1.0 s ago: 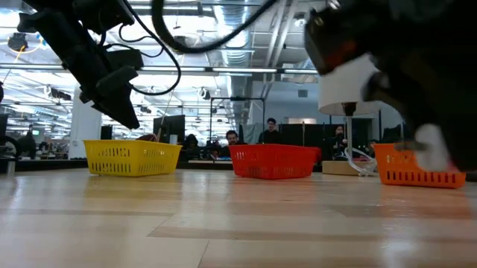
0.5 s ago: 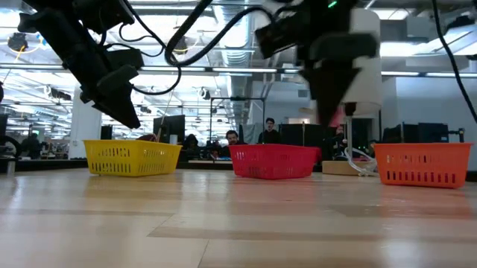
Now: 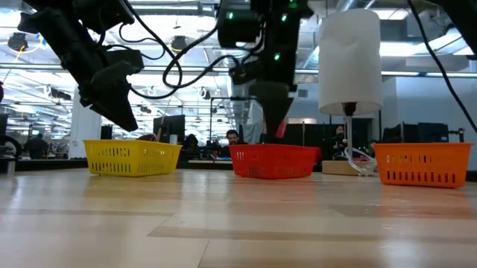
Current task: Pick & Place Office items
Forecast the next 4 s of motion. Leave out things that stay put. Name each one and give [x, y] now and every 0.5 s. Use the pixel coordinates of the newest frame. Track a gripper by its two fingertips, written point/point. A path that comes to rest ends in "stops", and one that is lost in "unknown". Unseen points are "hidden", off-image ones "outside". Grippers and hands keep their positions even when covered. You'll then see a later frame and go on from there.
robot's left gripper: [133, 130]/[136, 129] [133, 130]/[136, 129] [135, 127]/[136, 127] [138, 83]/[138, 79] [127, 21]/[122, 14] outside [116, 25]/[109, 20] [120, 36]/[114, 31] [120, 36]/[114, 31]
robot's right gripper: [270, 136]/[273, 132] [271, 143]/[275, 140] [283, 109]/[283, 108] [301, 69]/[301, 69] [330, 44]/[330, 44] outside [383, 13]/[383, 13] [389, 44]/[389, 44] [390, 69]/[390, 69]

